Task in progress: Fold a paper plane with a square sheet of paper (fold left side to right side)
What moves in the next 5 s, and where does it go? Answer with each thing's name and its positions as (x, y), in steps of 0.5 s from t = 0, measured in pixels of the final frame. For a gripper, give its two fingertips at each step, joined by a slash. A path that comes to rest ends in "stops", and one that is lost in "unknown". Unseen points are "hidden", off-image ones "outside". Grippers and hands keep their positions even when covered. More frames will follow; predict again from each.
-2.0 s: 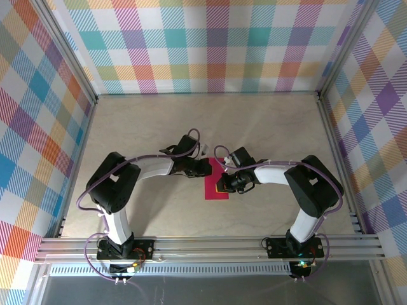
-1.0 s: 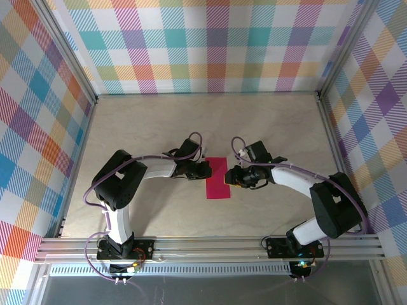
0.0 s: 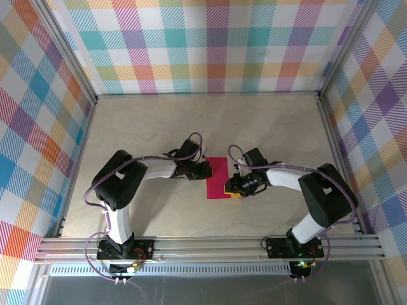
robot's left gripper: (211, 175)/(211, 175) (211, 175)/(211, 175) (211, 175)/(211, 175) (211, 175)/(211, 175) (204, 174)/(211, 175) (216, 195)/(225, 203) (221, 189)/(231, 199) (222, 191)/(227, 196) (224, 193)/(224, 193) (220, 191)/(220, 191) (218, 187)/(218, 187)
robot's right gripper: (226, 193)/(230, 194) (224, 189)/(228, 190) (223, 178)/(227, 180) (226, 178)/(226, 179) (225, 179)/(225, 179) (224, 179)/(225, 179) (224, 178)/(224, 179) (223, 178)/(224, 178) (222, 177)/(224, 178) (231, 163)/(236, 165) (230, 188)/(230, 189)

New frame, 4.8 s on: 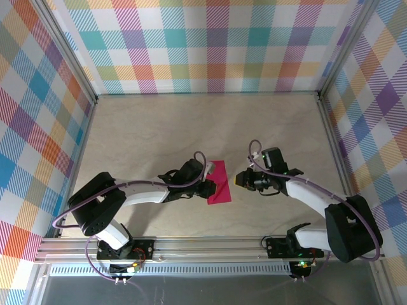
robot's left gripper: (216, 188)/(216, 188) (218, 188)/(218, 188) (217, 189)/(217, 189) (211, 189)/(212, 189) (210, 187)/(210, 187) (209, 187)/(209, 187) stops
robot's right gripper: (234, 183)/(236, 183) (228, 194)/(228, 194) (228, 197)/(228, 197) (228, 197)/(228, 197) (228, 197)/(228, 197) (227, 196)/(228, 196) (227, 196)/(228, 196) (227, 196)/(227, 196) (227, 196)/(227, 196) (227, 196)/(227, 196) (226, 192)/(226, 192)

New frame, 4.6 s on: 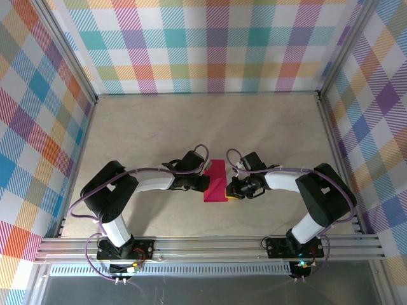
robot's left gripper: (207, 184)/(207, 185) (207, 184)/(207, 184) (207, 184)/(207, 184) (206, 184)/(206, 184) (206, 184)/(206, 184) (203, 179)/(206, 180) (211, 188)/(212, 188) (212, 194)/(212, 194) (210, 193)/(211, 193) stops
robot's right gripper: (227, 196)/(227, 196) (224, 190)/(224, 190) (215, 184)/(215, 184) (215, 186)/(215, 186) (216, 188)/(217, 188) stops

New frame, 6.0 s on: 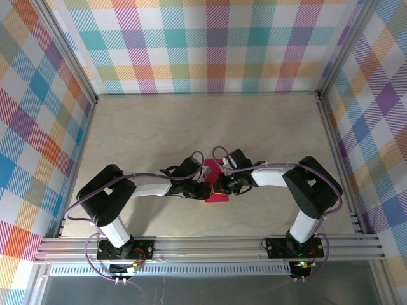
robot's left gripper: (209, 195)/(210, 195) (210, 195)/(210, 195) (211, 194)/(211, 194) (211, 194)/(211, 194) (211, 193)/(211, 193) (218, 192)/(218, 192) (215, 196)/(215, 196) (214, 196)/(214, 196) (213, 198)/(213, 198) (210, 200)/(210, 200) (205, 202)/(205, 202)
robot's right gripper: (214, 192)/(214, 192) (217, 190)/(217, 190) (228, 181)/(228, 181) (226, 173)/(226, 173) (220, 185)/(220, 185) stops

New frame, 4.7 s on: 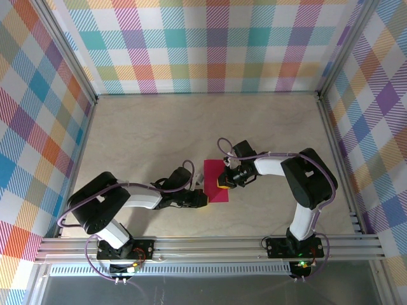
red folded paper: (216, 181) (216, 180) (216, 180) (216, 180) (216, 179) (217, 168) (219, 153) (215, 147) (207, 150) (197, 152) (188, 155)
robot's left gripper: (208, 202)/(208, 202) (202, 193)/(206, 193) (204, 180)/(209, 180) (207, 178)/(208, 178) (205, 178)/(205, 178) (195, 171)/(202, 171) (175, 161)/(188, 162) (192, 160)/(199, 161) (204, 157)/(206, 157) (202, 158)/(202, 158) (186, 156)/(186, 156)
robot's right gripper: (220, 186)/(220, 186) (218, 182)/(222, 183) (221, 177)/(235, 181) (220, 180)/(232, 184) (214, 178)/(220, 181) (216, 178)/(216, 178) (223, 155)/(223, 155) (217, 153)/(217, 153) (215, 155)/(215, 155) (216, 158)/(218, 157) (234, 164)/(247, 163)

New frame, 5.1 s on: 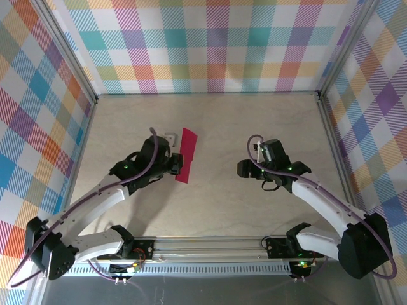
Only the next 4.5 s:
red folded paper: (186, 156) (182, 169) (191, 182) (202, 186) (205, 186) (208, 185) stops
robot's left gripper: (181, 159)/(181, 159) (178, 171)/(178, 171) (194, 185)/(194, 185) (208, 186)/(211, 187) (215, 187)/(224, 188) (207, 170)/(216, 170) (182, 169)/(194, 170) (171, 170)/(184, 170) (172, 173)/(186, 173) (183, 176)/(196, 176)
robot's right gripper: (241, 169)/(257, 168) (259, 169)/(280, 172) (262, 169)/(282, 174) (257, 172)/(277, 178) (252, 174)/(271, 180) (246, 174)/(262, 180) (232, 178)/(247, 184) (216, 177)/(228, 181) (212, 179)/(219, 181) (213, 180)/(220, 183)

